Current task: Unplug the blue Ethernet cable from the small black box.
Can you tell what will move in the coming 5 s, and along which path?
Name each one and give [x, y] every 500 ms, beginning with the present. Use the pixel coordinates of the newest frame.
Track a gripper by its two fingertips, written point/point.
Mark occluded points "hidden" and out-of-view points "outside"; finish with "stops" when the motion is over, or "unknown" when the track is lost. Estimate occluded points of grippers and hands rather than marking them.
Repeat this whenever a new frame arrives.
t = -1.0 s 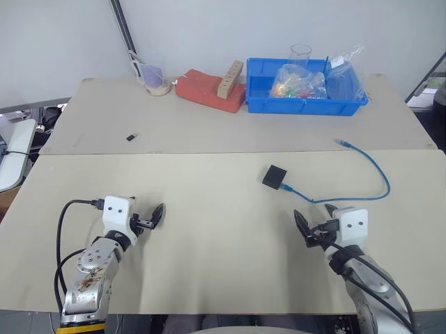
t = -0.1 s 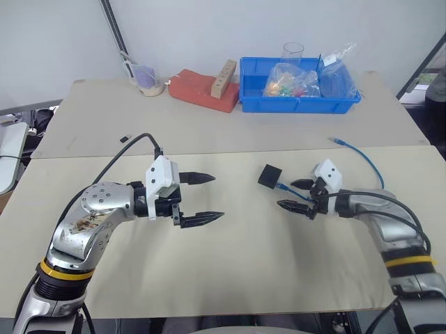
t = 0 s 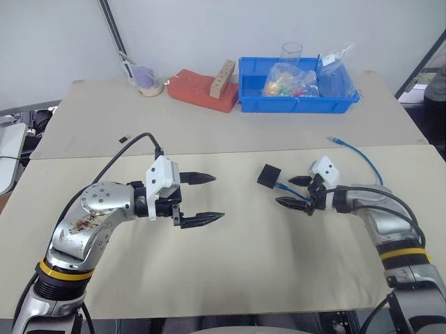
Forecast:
small black box: [269, 176] [266, 177] [254, 172] [240, 174] [226, 175] [231, 183] [232, 185] [233, 187] [233, 188] [230, 188] [214, 185]
blue Ethernet cable: [339, 176] [339, 176] [331, 173] [319, 172] [307, 171] [308, 177] [308, 179] [308, 180] [308, 181] [313, 183] [331, 187]
left gripper: [225, 214]/[217, 179] [225, 211]/[214, 179] [224, 193]/[213, 174] [227, 184]/[220, 173] [231, 175]/[226, 171] [235, 184]/[231, 177] [236, 186]/[232, 179] [237, 187]/[233, 181] [237, 188]/[233, 181] [234, 188]/[230, 181] [218, 186]/[214, 179]
right gripper: [275, 199]/[288, 181] [275, 193]/[281, 183] [267, 185]/[268, 176] [256, 191]/[256, 173] [245, 197]/[244, 170] [245, 194]/[247, 175] [244, 200]/[245, 185] [243, 199]/[245, 189] [245, 199]/[247, 191] [253, 202]/[255, 195] [279, 212]/[281, 204]

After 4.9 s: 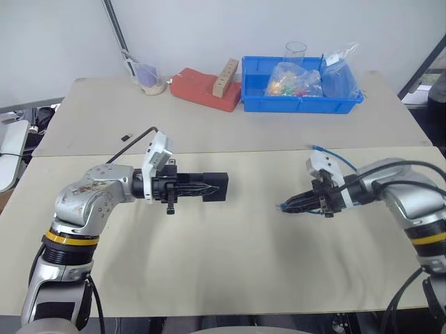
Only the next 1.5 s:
small black box: [215, 187] [209, 177] [206, 167] [202, 157]
left gripper: [220, 188]/[215, 181] [214, 177]/[210, 173] [214, 171]/[203, 163] [215, 164]/[195, 153]
right gripper: [282, 210]/[284, 205] [268, 220]/[272, 201] [259, 194]/[270, 176] [249, 169]/[268, 151]

